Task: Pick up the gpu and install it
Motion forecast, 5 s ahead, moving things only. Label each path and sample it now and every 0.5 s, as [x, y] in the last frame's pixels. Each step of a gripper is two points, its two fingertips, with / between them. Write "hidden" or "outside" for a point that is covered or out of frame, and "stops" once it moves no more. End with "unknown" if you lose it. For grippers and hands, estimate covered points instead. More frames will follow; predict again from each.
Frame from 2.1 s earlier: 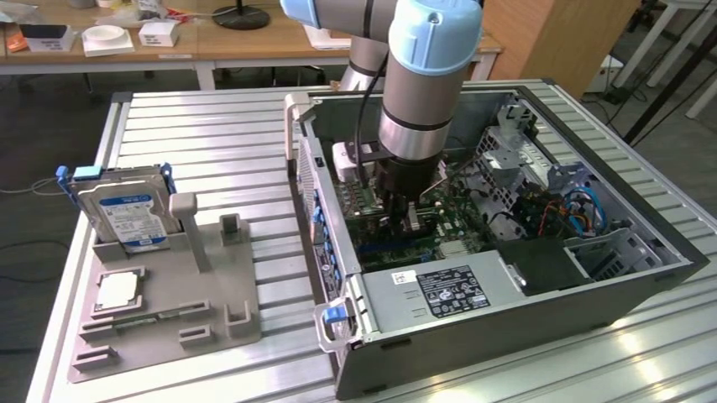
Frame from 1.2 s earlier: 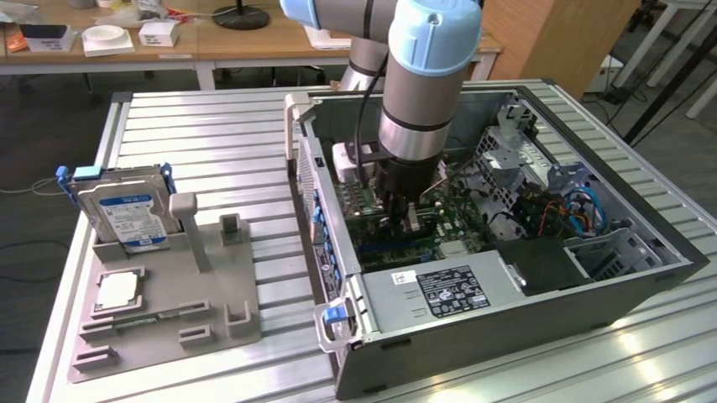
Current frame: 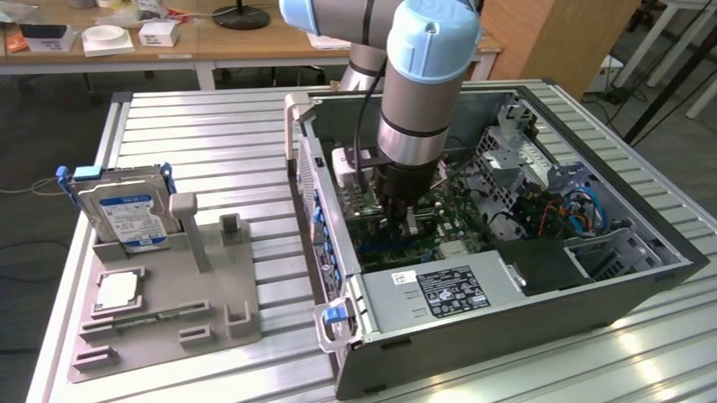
gripper: [386, 233]/[390, 243] [386, 233]/[390, 243] [386, 233]/[390, 243] [385, 230]/[390, 245] [385, 229]/[391, 246] [385, 229]/[391, 246] [385, 229]/[391, 246] [385, 229]/[391, 247] [383, 223]/[393, 251] [382, 218]/[395, 254] [382, 216]/[396, 255]

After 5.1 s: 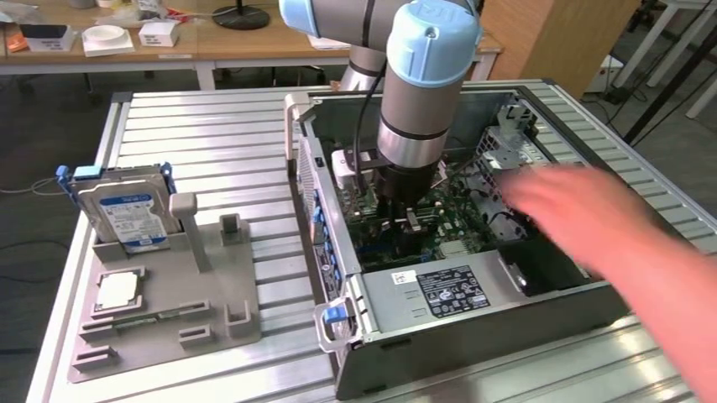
gripper: [382, 216]/[396, 255] [382, 216]/[396, 255] [382, 216]/[396, 255] [382, 216]/[396, 255] [382, 216]/[396, 255] [383, 211]/[397, 249] [385, 202]/[400, 241] stops

